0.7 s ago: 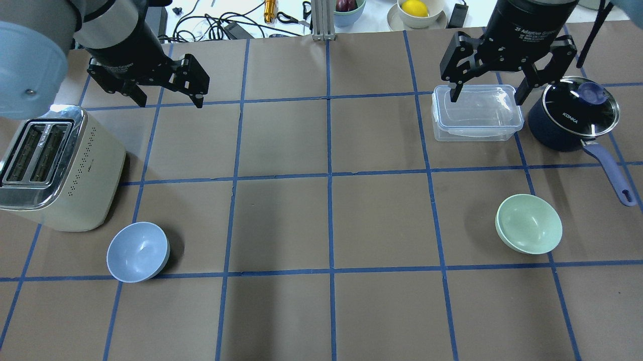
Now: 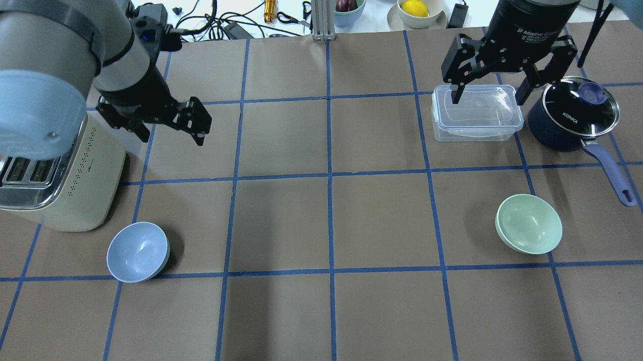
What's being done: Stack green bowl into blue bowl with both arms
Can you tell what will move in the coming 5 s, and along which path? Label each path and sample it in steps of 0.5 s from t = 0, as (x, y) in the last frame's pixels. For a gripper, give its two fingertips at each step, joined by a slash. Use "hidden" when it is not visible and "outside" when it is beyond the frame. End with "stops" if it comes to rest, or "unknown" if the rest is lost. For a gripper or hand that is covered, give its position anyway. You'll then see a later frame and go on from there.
blue bowl: (138, 252) (138, 252) (138, 252) (138, 252) (134, 251) (152, 233) (238, 193) (273, 177) (300, 165) (328, 153) (329, 152)
green bowl: (528, 224) (528, 224) (528, 224) (528, 224) (527, 224) (525, 222) (516, 202) (483, 181) (448, 159) (414, 138) (368, 128)
robot's left gripper: (148, 140)/(199, 143) (114, 206)/(162, 206) (130, 239)/(170, 235) (149, 248)/(185, 244) (156, 253)/(173, 252) (177, 235)/(179, 235) (262, 186)/(264, 185) (319, 162)/(321, 162) (339, 151)/(341, 151) (321, 134)/(344, 126) (241, 103)/(280, 92)
robot's right gripper: (456, 100)/(515, 102) (500, 107)/(555, 105) (546, 156)/(593, 154) (541, 198)/(582, 196) (537, 218)/(570, 216) (549, 221)/(552, 221) (542, 206)/(544, 207) (505, 170)/(508, 170) (456, 156)/(458, 156) (439, 144)/(441, 144) (390, 132)/(392, 132)

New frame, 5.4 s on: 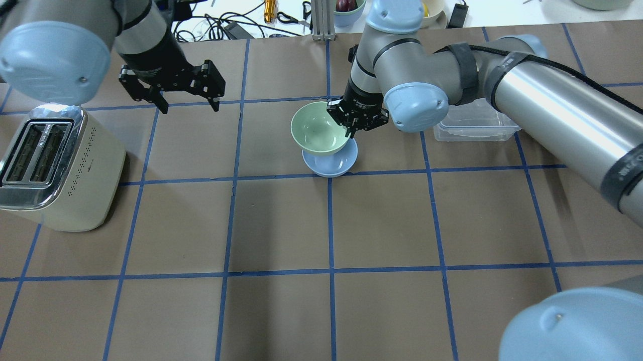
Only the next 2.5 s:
green bowl: (320, 127) (325, 140) (330, 147) stops
robot's left gripper: (172, 110)/(219, 107) (150, 112)/(201, 110) (146, 108)/(197, 107) stops
robot's right gripper: (350, 134)/(352, 134) (352, 143)/(354, 143) (352, 142)/(362, 143) (368, 108)/(409, 115) (421, 85)/(475, 87) (453, 88)/(509, 87)

